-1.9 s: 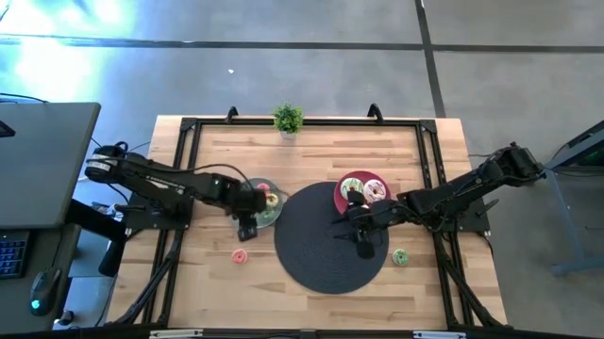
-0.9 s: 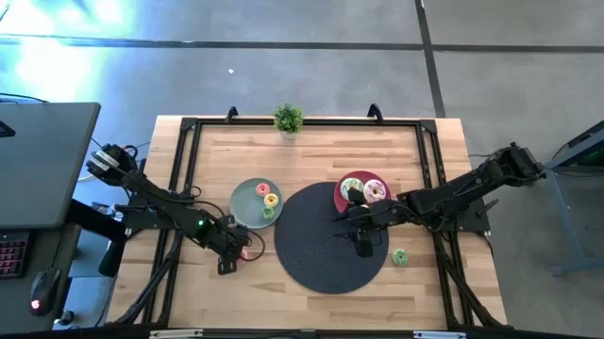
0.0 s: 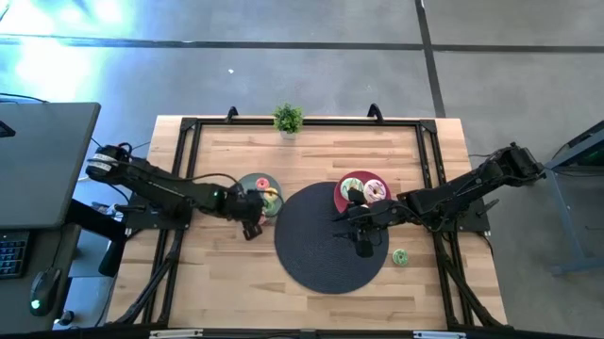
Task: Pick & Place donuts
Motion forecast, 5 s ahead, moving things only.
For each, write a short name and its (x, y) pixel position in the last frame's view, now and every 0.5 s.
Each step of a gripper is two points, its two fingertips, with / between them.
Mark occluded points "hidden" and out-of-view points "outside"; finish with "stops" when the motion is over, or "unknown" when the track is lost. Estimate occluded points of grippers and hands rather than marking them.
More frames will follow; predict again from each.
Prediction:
small green donut: (400, 257) (400, 257) (400, 257) (400, 257) hidden hidden hidden (323, 200) (261, 200) (252, 199) (249, 198)
robot's left gripper: (257, 212)/(258, 213) (257, 209)/(258, 210) (254, 210)/(256, 213) (255, 202)/(259, 210) (266, 196)/(270, 205) (266, 196)/(270, 205) (266, 195)/(270, 204) (254, 171)/(259, 181) (232, 154)/(239, 163) (227, 158)/(233, 167) (227, 159)/(233, 168)
robot's right gripper: (333, 235)/(331, 223) (333, 235)/(331, 223) (333, 236)/(332, 224) (359, 245)/(358, 232) (400, 259)/(403, 248) (400, 259)/(403, 249) (390, 262)/(390, 261) (326, 199)/(326, 198) (262, 199)/(263, 198) (252, 199)/(253, 196) (257, 203)/(259, 194)

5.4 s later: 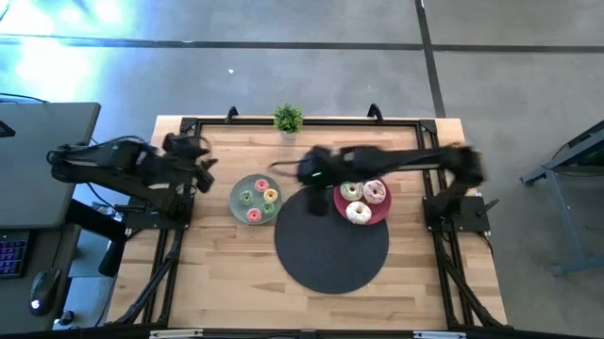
robot's left gripper: (210, 151)/(217, 159) (221, 167)/(223, 177) (230, 176)/(231, 186) (236, 183)/(238, 193) (239, 195)/(239, 205) stops
robot's right gripper: (301, 190)/(302, 181) (357, 193)/(356, 183) (383, 193)/(382, 184) stops

